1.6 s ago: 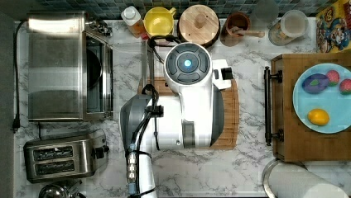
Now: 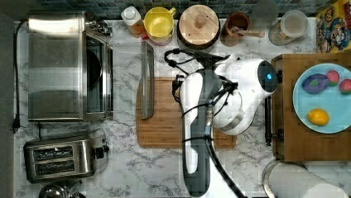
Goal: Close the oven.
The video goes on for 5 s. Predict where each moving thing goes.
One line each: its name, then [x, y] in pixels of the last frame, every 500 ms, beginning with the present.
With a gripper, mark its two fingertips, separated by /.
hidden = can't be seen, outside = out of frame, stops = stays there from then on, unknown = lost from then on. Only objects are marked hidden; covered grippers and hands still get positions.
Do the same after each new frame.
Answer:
glass toaster oven door: [132, 80] [132, 80] [132, 80] [132, 80] [132, 80] [132, 80] [132, 80] [131, 80] [128, 79] [120, 78] [106, 77]
gripper: [184, 82]/[180, 81] [183, 82]/[179, 81] [174, 77]/[171, 77] [164, 82]/[161, 81] [157, 83]/[153, 83] [156, 81]/[153, 80] [155, 82]/[152, 81] [153, 82]/[149, 81] [144, 79]/[140, 79] [129, 77]/[124, 77] [109, 80]/[104, 81]

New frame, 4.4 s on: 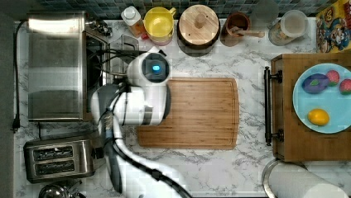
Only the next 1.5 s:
glass toaster oven door: [122, 78] [109, 78] [96, 77] [95, 77]
gripper: [133, 77]/[128, 77] [111, 80]/[106, 81] [87, 90]/[82, 91] [75, 90]/[69, 90]

